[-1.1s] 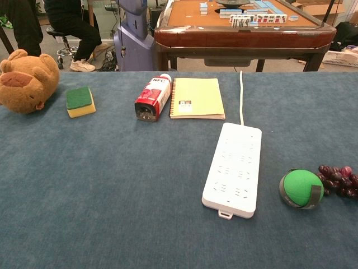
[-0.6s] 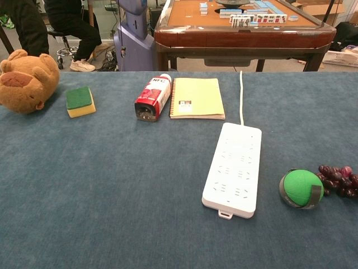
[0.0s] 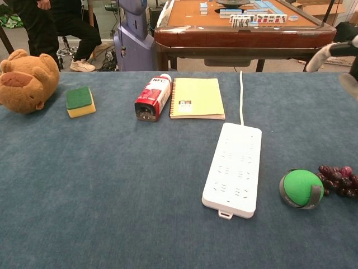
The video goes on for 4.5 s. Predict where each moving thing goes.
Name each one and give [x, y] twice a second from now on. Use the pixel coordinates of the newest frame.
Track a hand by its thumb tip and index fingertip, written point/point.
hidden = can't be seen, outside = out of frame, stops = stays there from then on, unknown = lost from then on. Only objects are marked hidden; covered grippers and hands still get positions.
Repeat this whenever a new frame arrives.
white five-fingered robot hand: [342, 76]/[309, 70] [282, 94]/[260, 98] [270, 112]/[252, 117] [264, 121]/[249, 126] [260, 124]/[246, 130] [257, 128]/[244, 134] [255, 129]/[243, 136] [255, 126]/[243, 133] [292, 102]/[274, 101] outside

